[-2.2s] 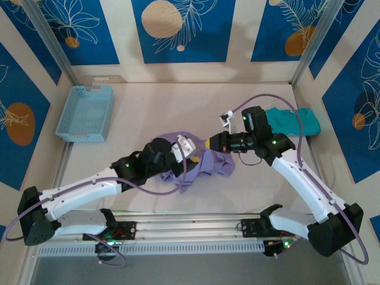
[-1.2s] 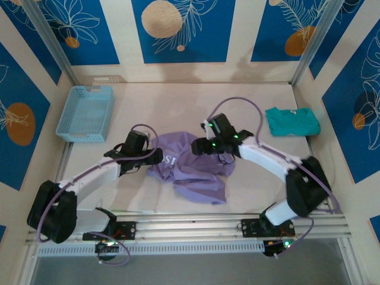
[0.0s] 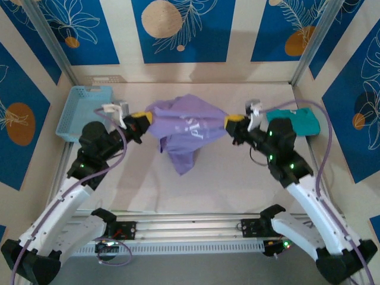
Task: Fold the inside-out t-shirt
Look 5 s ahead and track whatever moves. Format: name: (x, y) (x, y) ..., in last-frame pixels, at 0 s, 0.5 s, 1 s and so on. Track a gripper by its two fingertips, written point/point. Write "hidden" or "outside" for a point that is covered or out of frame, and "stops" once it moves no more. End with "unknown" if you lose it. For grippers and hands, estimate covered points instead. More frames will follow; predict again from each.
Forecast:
purple t-shirt: (186, 126) (189, 153) (189, 153) (189, 152) (192, 152) (192, 153) (192, 153) (194, 155) (194, 155) (195, 156) (196, 159)
robot's left gripper: (151, 114)/(151, 114) (156, 158)/(165, 158) (153, 151)/(166, 151) (169, 147)/(169, 147) (180, 137)/(180, 137) (183, 142)/(183, 142) (178, 138)/(178, 138) (162, 131)/(173, 134) (180, 148)/(189, 151) (188, 141)/(188, 141) (185, 146)/(185, 146)
robot's right gripper: (225, 118)/(226, 117) (213, 162)/(223, 159) (185, 151)/(194, 149) (196, 147)/(196, 147) (206, 150)/(214, 144) (189, 160)/(201, 148) (195, 147)/(196, 147) (194, 145)/(194, 145) (195, 142)/(196, 142) (207, 139)/(207, 139) (208, 146)/(211, 144)

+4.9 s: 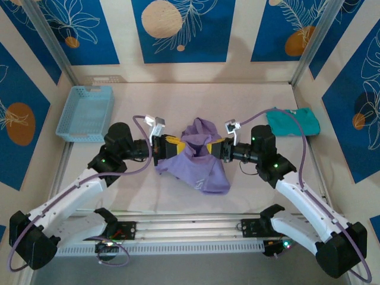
robot's left gripper: (184, 144)/(184, 144) (186, 146)/(186, 146) (186, 147)/(186, 147) (186, 147)/(186, 147) (186, 147)/(186, 147) (183, 142)/(183, 142) (169, 138)/(177, 143) (180, 139)/(187, 151) (185, 145)/(185, 145) (186, 145)/(186, 145) (173, 136)/(173, 136)
robot's right gripper: (207, 145)/(210, 144) (206, 157)/(212, 151) (198, 158)/(200, 156) (193, 152)/(196, 148) (193, 152)/(193, 152) (200, 150)/(201, 149) (197, 143)/(197, 143) (190, 143)/(191, 142) (205, 144)/(210, 141) (199, 156)/(207, 150) (202, 144)/(202, 144)

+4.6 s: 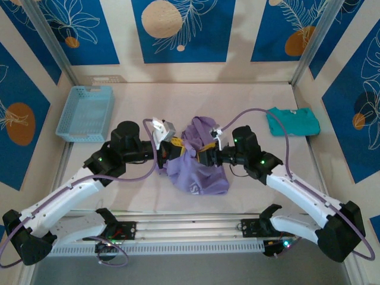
robot's left gripper: (186, 145)/(186, 145) (173, 135)/(173, 135) (164, 137)/(172, 141) (187, 146)/(193, 151) (191, 139)/(196, 143) (196, 137)/(196, 137) (193, 137)/(193, 137) (191, 135)/(191, 135) (191, 133)/(191, 133) (187, 126)/(187, 126) (184, 132)/(190, 133)
robot's right gripper: (196, 154)/(203, 149) (202, 144)/(202, 144) (201, 140)/(201, 140) (202, 136)/(202, 136) (203, 137)/(203, 137) (204, 138)/(205, 138) (210, 140)/(210, 139) (189, 160)/(194, 153) (188, 143)/(193, 140) (203, 137)/(203, 137) (199, 141)/(199, 141)

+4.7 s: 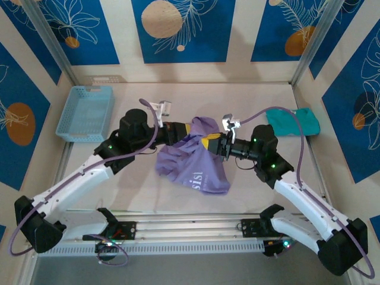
robot's left gripper: (187, 127)/(189, 127) (176, 133)/(183, 135) (177, 147)/(184, 153) (183, 150)/(186, 152) (178, 156)/(178, 156) (180, 150)/(180, 150) (178, 134)/(178, 134) (203, 146)/(203, 146) (206, 175)/(210, 182) (192, 174)/(200, 180) (202, 167)/(203, 167)
robot's right gripper: (202, 139)/(202, 139) (200, 142)/(200, 142) (199, 140)/(199, 140) (199, 140)/(199, 140) (200, 138)/(201, 138) (203, 140)/(207, 139) (194, 155)/(201, 150) (223, 138)/(234, 137) (226, 143)/(236, 143) (218, 163)/(228, 162) (219, 163)/(229, 162)

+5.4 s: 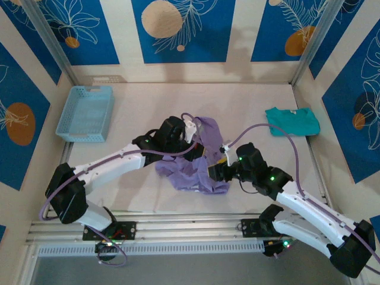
robot's left gripper: (204, 151)/(204, 151) (205, 152)/(205, 152) (205, 152)/(205, 152) (205, 152)/(205, 152) (205, 152)/(205, 152) (205, 152)/(205, 152) (189, 133)/(194, 134) (179, 152)/(186, 155) (194, 154)/(201, 159) (197, 155)/(204, 159) (201, 156)/(201, 156)
robot's right gripper: (209, 168)/(218, 162) (206, 167)/(214, 162) (213, 164)/(219, 160) (214, 162)/(219, 160) (214, 160)/(217, 158) (213, 159)/(213, 159) (210, 140)/(210, 140) (197, 132)/(197, 132) (197, 133)/(197, 133) stops

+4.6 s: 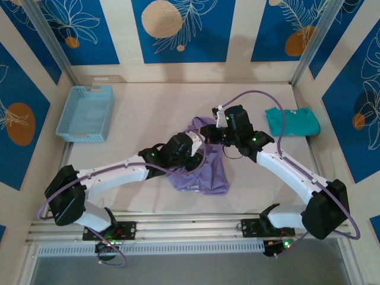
purple t-shirt: (197, 159) (197, 159) (197, 159) (197, 159) (197, 159) (197, 159) (197, 159) (195, 159) (189, 155) (185, 157) (182, 160)
robot's left gripper: (198, 154)/(204, 158) (201, 157)/(201, 157) (189, 153)/(189, 153) (189, 159)/(190, 159) (187, 161)/(193, 165) (190, 157)/(198, 162) (194, 160)/(198, 163) (179, 142)/(179, 142) (144, 127)/(144, 127) (117, 139)/(117, 139) (120, 138)/(121, 138)
robot's right gripper: (199, 132)/(199, 132) (200, 132)/(200, 132) (201, 131)/(202, 131) (199, 134)/(200, 134) (199, 133)/(199, 133) (198, 133)/(199, 133) (198, 133)/(199, 133) (206, 125)/(207, 125) (204, 119)/(204, 119) (199, 140)/(207, 139) (214, 141)/(223, 142)

